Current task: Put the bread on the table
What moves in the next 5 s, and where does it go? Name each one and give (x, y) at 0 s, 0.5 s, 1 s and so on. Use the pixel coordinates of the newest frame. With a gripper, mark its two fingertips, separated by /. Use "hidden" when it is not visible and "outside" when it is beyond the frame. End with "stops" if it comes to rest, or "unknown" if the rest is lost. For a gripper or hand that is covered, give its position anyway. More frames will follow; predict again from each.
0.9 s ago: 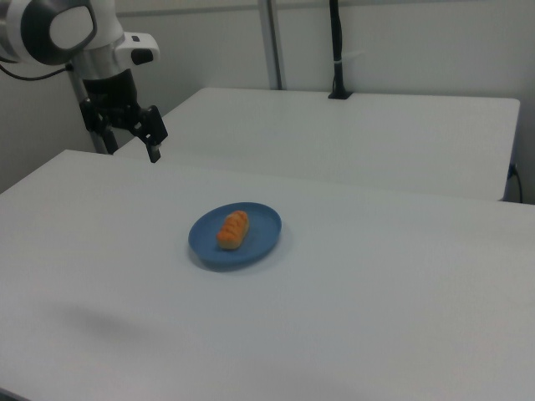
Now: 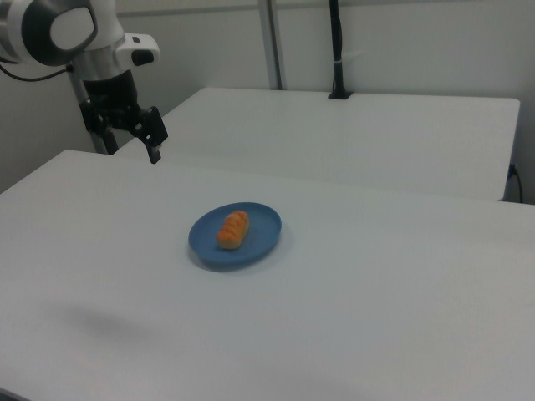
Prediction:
golden bread loaf: (233, 230) (233, 230) (233, 230) (233, 230) (233, 230) (233, 230) (233, 230) (226, 225) (206, 207) (185, 189) (136, 194)
gripper: (156, 161)/(117, 153) (161, 174)/(122, 166) (191, 170)/(154, 164) (229, 190)/(195, 185) (247, 218)/(215, 213) (252, 234)/(220, 230) (251, 239)/(221, 236) (242, 241)/(229, 240) (241, 230)/(230, 229) (215, 198)/(203, 197) (135, 200)/(121, 199)

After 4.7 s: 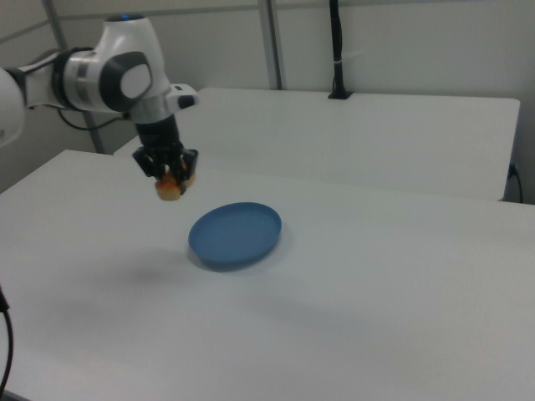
golden bread loaf: (176, 180) (101, 205) (26, 230) (9, 249) (14, 266) (19, 282) (20, 287) stops
gripper: (182, 194)/(169, 193) (91, 207)/(76, 205) (20, 241)/(3, 240) outside (12, 285)/outside (26, 296)/(10, 295) (33, 292)/outside (52, 251)/(20, 245) (103, 198)/(77, 188) (132, 174)/(102, 161) (150, 174)/(115, 163)

